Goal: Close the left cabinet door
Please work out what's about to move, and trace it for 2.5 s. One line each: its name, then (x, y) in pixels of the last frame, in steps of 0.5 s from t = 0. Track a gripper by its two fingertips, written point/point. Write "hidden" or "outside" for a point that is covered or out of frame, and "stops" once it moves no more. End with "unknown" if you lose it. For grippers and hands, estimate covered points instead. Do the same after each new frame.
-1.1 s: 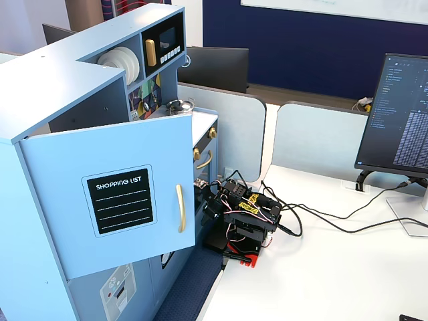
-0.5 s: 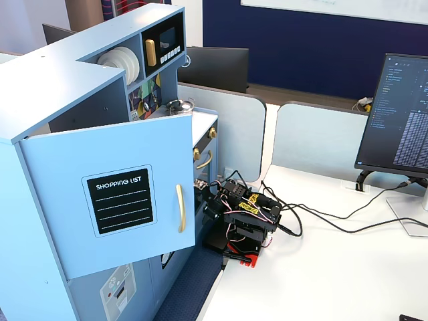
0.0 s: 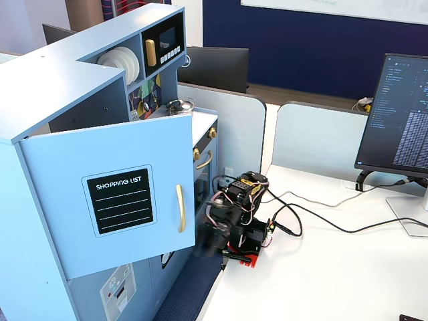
light blue cabinet door with shopping list: (116, 193) (115, 191) (114, 189) (105, 183) (96, 177) (88, 173)
black robot gripper: (196, 255)/(203, 256) (187, 262)/(193, 266) (177, 270)/(184, 276) (185, 252)/(191, 258) (193, 235)/(197, 239) (199, 221)/(203, 224)

